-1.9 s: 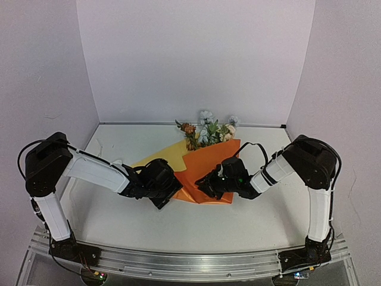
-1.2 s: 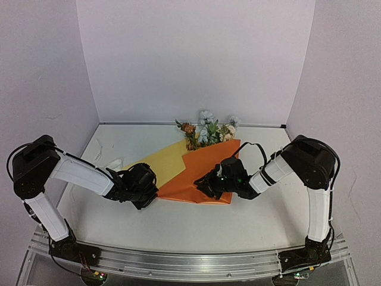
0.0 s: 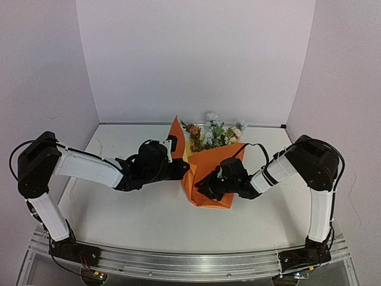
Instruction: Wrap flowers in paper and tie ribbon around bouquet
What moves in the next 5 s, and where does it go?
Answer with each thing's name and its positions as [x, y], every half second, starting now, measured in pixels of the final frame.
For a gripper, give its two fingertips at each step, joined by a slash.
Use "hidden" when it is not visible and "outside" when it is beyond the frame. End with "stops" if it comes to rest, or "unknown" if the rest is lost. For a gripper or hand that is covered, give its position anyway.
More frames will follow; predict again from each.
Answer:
orange wrapping paper: [207, 170] [210, 170] [214, 170] [217, 171] stops
left gripper: [190, 165]/[189, 169] [193, 169]/[192, 172] [207, 169]/[206, 172] [221, 172]/[219, 175] [228, 180]/[226, 183] [229, 182]/[227, 185] [230, 182]/[228, 186] [231, 183]/[229, 186] [222, 180]/[220, 183] [212, 178]/[209, 181] [209, 188]/[208, 191]
right gripper: [194, 185]/[198, 190] [200, 182]/[204, 188] [225, 185]/[229, 189] [229, 192]/[232, 195] [227, 193]/[231, 197] [232, 178]/[241, 185] [235, 172]/[243, 178] [236, 169]/[241, 173] [238, 168]/[240, 172] [239, 168]/[240, 172] [241, 171]/[240, 175]

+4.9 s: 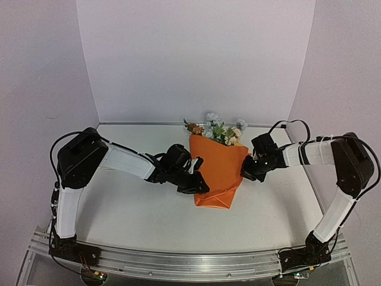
left gripper: [210, 188]/[208, 191] [209, 189]/[207, 192] [208, 190]/[206, 193] [205, 193]/[202, 195] [203, 194]/[200, 203] [207, 196]/[202, 208] [204, 197]/[200, 208] [196, 195]/[193, 206] [198, 181]/[195, 188] [193, 193]/[191, 197] [191, 198]/[189, 202]
right gripper: [241, 170]/[240, 175] [237, 175]/[238, 179] [233, 180]/[236, 184] [230, 185]/[234, 187] [230, 186]/[233, 189] [230, 187]/[234, 189] [228, 188]/[232, 190] [226, 189]/[230, 192] [223, 192]/[227, 195] stops

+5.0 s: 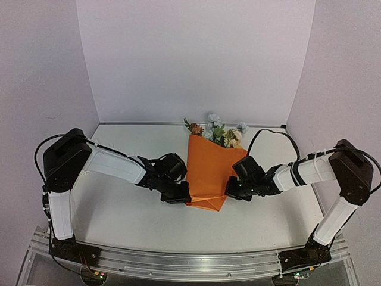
left gripper: [191, 198]/[189, 202] [188, 196]/[185, 201] [189, 197]/[186, 204] [190, 199]/[187, 209] [188, 197]/[186, 208] [196, 198]/[192, 209] [192, 199]/[188, 209] [188, 199]/[184, 209] [186, 198]/[183, 206] [189, 193]/[186, 199] [187, 195]/[184, 198]
right gripper: [225, 193]/[229, 196] [224, 191]/[228, 195] [219, 186]/[223, 189] [214, 180]/[218, 183] [211, 175]/[215, 178] [211, 176]/[216, 179] [213, 184]/[217, 187] [215, 193]/[218, 196] [215, 198]/[218, 202] [212, 200]/[216, 203] [211, 200]/[215, 204]

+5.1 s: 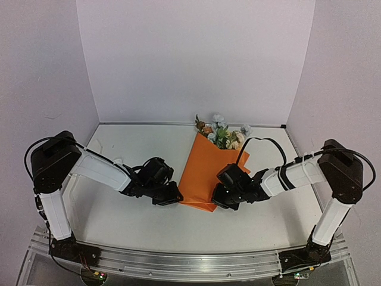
bunch of artificial flowers: [222, 139] [221, 139] [220, 139] [219, 139] [218, 139] [215, 139] stops
left gripper: [183, 198]/[181, 201] [191, 188]/[188, 192] [194, 188]/[191, 191] [196, 192]/[193, 195] [198, 195]/[195, 199] [199, 196]/[196, 200] [199, 197]/[196, 200] [199, 197]/[196, 200] [196, 191]/[193, 194] [194, 178]/[190, 182] [192, 164]/[188, 168]
right gripper: [211, 200]/[215, 204] [213, 201]/[217, 205] [216, 201]/[220, 204] [221, 199]/[224, 203] [225, 198]/[228, 201] [228, 196]/[231, 200] [223, 193]/[226, 196] [216, 200]/[218, 203] [213, 203]/[216, 207] stops

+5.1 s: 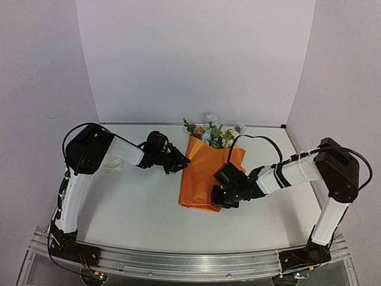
orange wrapping paper: [210, 173] [210, 173] [211, 172] [212, 173] [215, 175] [217, 177] [217, 177] [215, 177] [207, 178] stops
bunch of artificial flowers: [214, 138] [217, 138] [221, 138] [221, 139] [220, 140] [216, 140] [215, 140] [213, 140] [198, 139] stops
left gripper: [191, 161]/[188, 166] [192, 148]/[189, 153] [185, 146]/[182, 152] [193, 175]/[189, 179] [192, 197]/[190, 200] [197, 207]/[195, 209] [197, 208]/[195, 210] [195, 210]/[192, 212] [191, 211]/[188, 214] [187, 192]/[185, 195] [184, 172]/[182, 177]
right gripper: [211, 203]/[214, 206] [210, 202]/[213, 206] [210, 202]/[213, 206] [212, 203]/[215, 207] [217, 205]/[220, 209] [218, 207]/[221, 210] [211, 213]/[213, 217] [211, 213]/[213, 217] stops

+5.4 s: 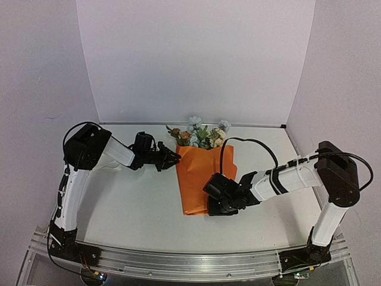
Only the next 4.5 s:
orange wrapping paper: [205, 178] [208, 175] [208, 174] [206, 174] [205, 174] [206, 177] [207, 179] [209, 177] [216, 171] [223, 165]
bunch of artificial flowers: [199, 139] [204, 137] [205, 137] [205, 137] [205, 137] [205, 139] [205, 139] [208, 138] [216, 135] [224, 131]
left gripper: [182, 157]/[179, 161] [183, 147]/[181, 152] [183, 143]/[181, 148] [183, 142]/[181, 146] [183, 140]/[181, 145] [179, 147]/[177, 152] [173, 153]/[170, 159] [161, 160]/[158, 166] [154, 160]/[150, 165] [147, 160]/[142, 165]
right gripper: [208, 211]/[210, 215] [207, 210]/[209, 215] [206, 210]/[208, 214] [205, 209]/[208, 213] [205, 208]/[208, 212] [212, 197]/[225, 202] [219, 188]/[235, 195] [227, 179]/[237, 186] [234, 169]/[241, 176] [242, 159]/[245, 165]

